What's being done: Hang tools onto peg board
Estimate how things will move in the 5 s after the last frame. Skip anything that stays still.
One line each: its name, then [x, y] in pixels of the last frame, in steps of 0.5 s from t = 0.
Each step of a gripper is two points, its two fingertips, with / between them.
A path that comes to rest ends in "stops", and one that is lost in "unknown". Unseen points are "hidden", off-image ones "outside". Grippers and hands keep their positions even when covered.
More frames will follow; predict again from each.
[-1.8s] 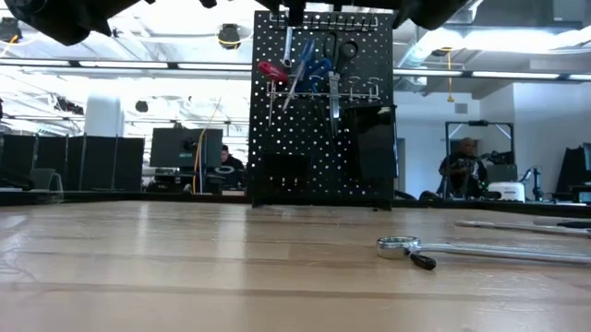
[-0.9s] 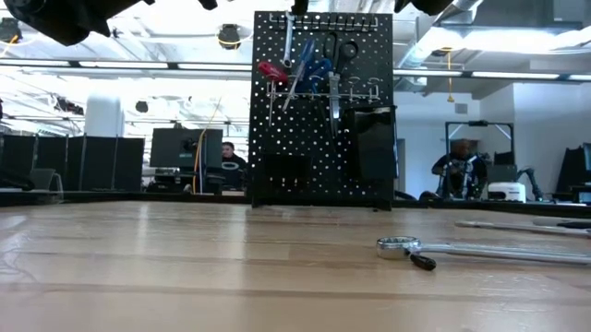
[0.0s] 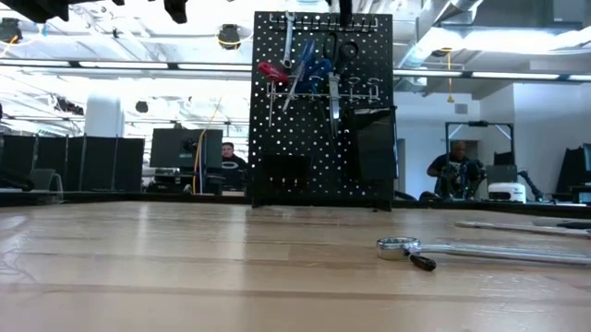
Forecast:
silver combination wrench: hidden [303, 16] [306, 21] [308, 34] [309, 40] [309, 41] [302, 64] [199, 160] [126, 208] [104, 211] [104, 211]
robot's left gripper: outside outside outside outside outside outside outside outside outside [232, 12]/[231, 3] [232, 10]/[231, 2]
robot's right gripper: outside [300, 29]/[301, 31] [303, 28]/[303, 31] [304, 35]/[304, 38] [304, 42]/[305, 46] [305, 46]/[306, 51] [305, 46]/[307, 54] [299, 34]/[305, 52] [290, 0]/[294, 13] [315, 28]/[326, 31] [308, 53]/[308, 53]

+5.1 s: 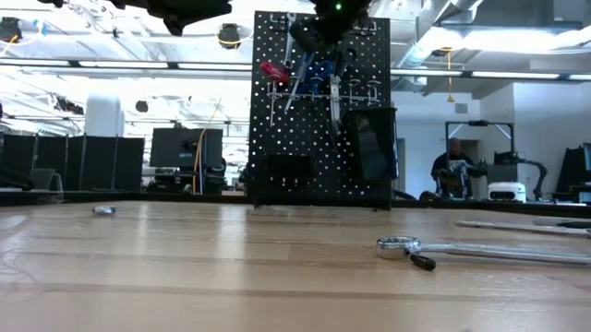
small silver combination wrench: [289, 40] [290, 40] [286, 41] [267, 86] [223, 169] [207, 204] [210, 207] [213, 210] stops
robot's left gripper: [232, 11]/[231, 2] [232, 11]/[231, 2] [232, 10]/[231, 1] [232, 10]/[231, 1] [227, 20]/[226, 12] [218, 40]/[216, 33] [181, 119]/[178, 117] [161, 206]/[164, 211] [180, 186]/[186, 192] [176, 207]/[182, 210] [181, 207]/[184, 209]
robot's right gripper: [308, 55]/[309, 54] [314, 61]/[315, 61] [302, 65]/[303, 64] [301, 55]/[302, 55] [294, 33]/[297, 29] [324, 57]/[327, 57] [358, 159]/[364, 157] [358, 170]/[365, 168] [357, 169]/[364, 167] [355, 165]/[362, 165] [354, 164]/[361, 164]

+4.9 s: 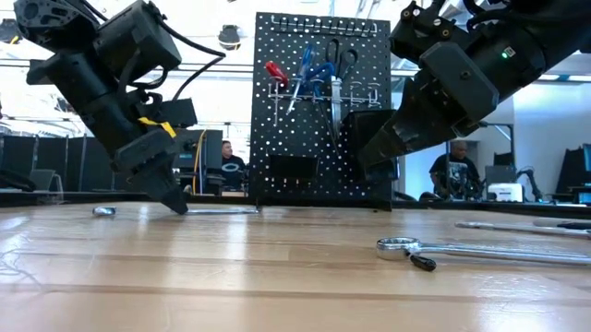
small silver combination wrench: [215, 211] [222, 211] [230, 210] [233, 210] [236, 210] [245, 212] [248, 212] [248, 212] [248, 212] [253, 211] [254, 207]
robot's left gripper: [181, 206]/[184, 208] [182, 218]/[182, 218] [152, 201]/[152, 201] [171, 175]/[171, 175] [168, 176]/[168, 176] [173, 174]/[173, 174] [193, 181]/[193, 188] [193, 189]/[191, 195] [203, 194]/[201, 200] [232, 223]/[234, 234] [230, 223]/[232, 235]
robot's right gripper: [354, 164]/[361, 164] [354, 163]/[361, 163] [298, 130]/[303, 134] [234, 186]/[248, 181] [251, 220]/[261, 216] [279, 246]/[280, 245] [280, 239]/[281, 238] [244, 185]/[248, 183] [229, 216]/[237, 220] [228, 214]/[234, 225] [236, 220]/[239, 230]

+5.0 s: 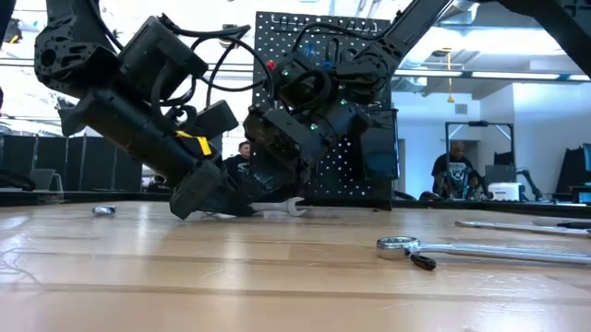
small silver combination wrench: [254, 207] [259, 207] [259, 204] hidden hidden hidden hidden hidden [290, 11] [285, 19] [278, 31]
robot's left gripper: [230, 223]/[232, 235] [229, 211]/[230, 223] [175, 134]/[178, 143] [178, 123]/[180, 128] outside outside outside outside [290, 11]/[290, 11] [286, 37]/[286, 37] [280, 43]/[280, 43]
robot's right gripper: [236, 220]/[239, 230] [259, 249]/[260, 249] [251, 239]/[253, 238] [214, 43]/[215, 44] outside outside outside outside outside outside outside

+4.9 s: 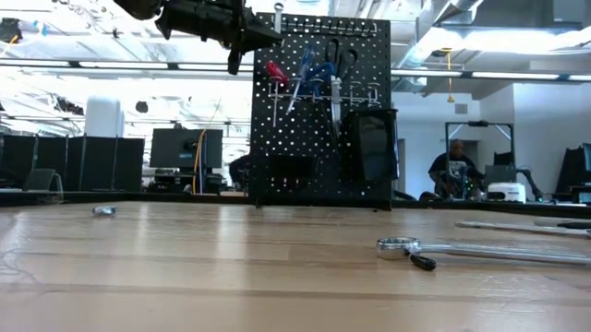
small silver combination wrench: [278, 30] [276, 37] [274, 45] [275, 48] stops
silver combination wrench: [104, 211] [104, 211] [104, 211] [104, 211] [104, 211] [104, 211] [104, 211] [104, 211] [122, 212] [149, 213] [175, 215]
robot's left gripper: [281, 42]/[281, 42] [278, 50]/[278, 50] [272, 54]/[272, 54] [280, 71]/[281, 64] [266, 62]/[269, 47] [249, 29]/[250, 12] [151, 62]/[144, 55] [145, 161]/[122, 164] [134, 212]/[107, 218] [205, 200]/[194, 202] [175, 203]/[161, 207]

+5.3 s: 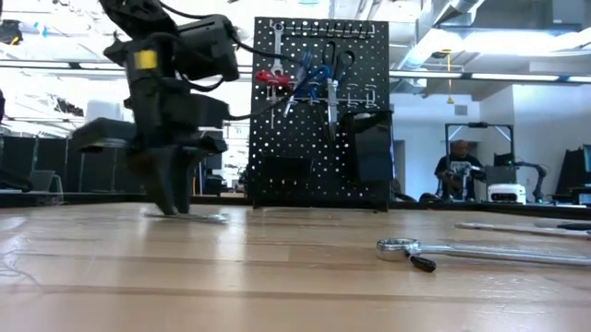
silver combination wrench: [187, 217] [220, 216] [245, 218] [245, 218] [247, 218] [234, 215] [234, 215] [230, 215] [248, 216] [261, 220] [262, 221]
robot's left gripper: [166, 226]/[154, 228] [207, 213]/[207, 213] [216, 193]/[216, 193] [224, 215]/[212, 218] [204, 247]/[203, 247] [223, 178]/[223, 178] [207, 193]/[207, 193] [212, 212]/[212, 212] [224, 156]/[224, 156] [227, 153]/[224, 156] [238, 135]/[233, 138]
robot's right gripper: outside outside [363, 51]/[353, 63] [349, 63]/[343, 74] [349, 59]/[343, 71] [346, 95]/[342, 102] [292, 161]/[294, 163] [265, 246]/[272, 241] [274, 229]/[274, 229] [266, 160]/[269, 162] [272, 219]/[287, 215]

